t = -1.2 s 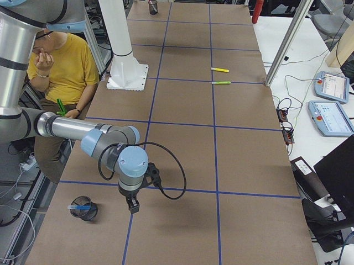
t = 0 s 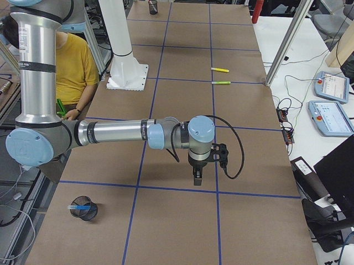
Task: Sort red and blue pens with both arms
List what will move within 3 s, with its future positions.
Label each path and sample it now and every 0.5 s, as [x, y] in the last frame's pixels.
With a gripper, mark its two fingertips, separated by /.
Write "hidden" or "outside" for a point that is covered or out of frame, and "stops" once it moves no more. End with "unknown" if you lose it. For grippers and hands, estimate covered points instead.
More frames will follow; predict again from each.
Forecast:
robot's right gripper: [196, 163]/[197, 182] [199, 163]/[199, 182] [198, 162]/[200, 181] [197, 162]/[200, 181] [197, 160]/[200, 179] [196, 157]/[199, 176] [197, 157]/[199, 176]

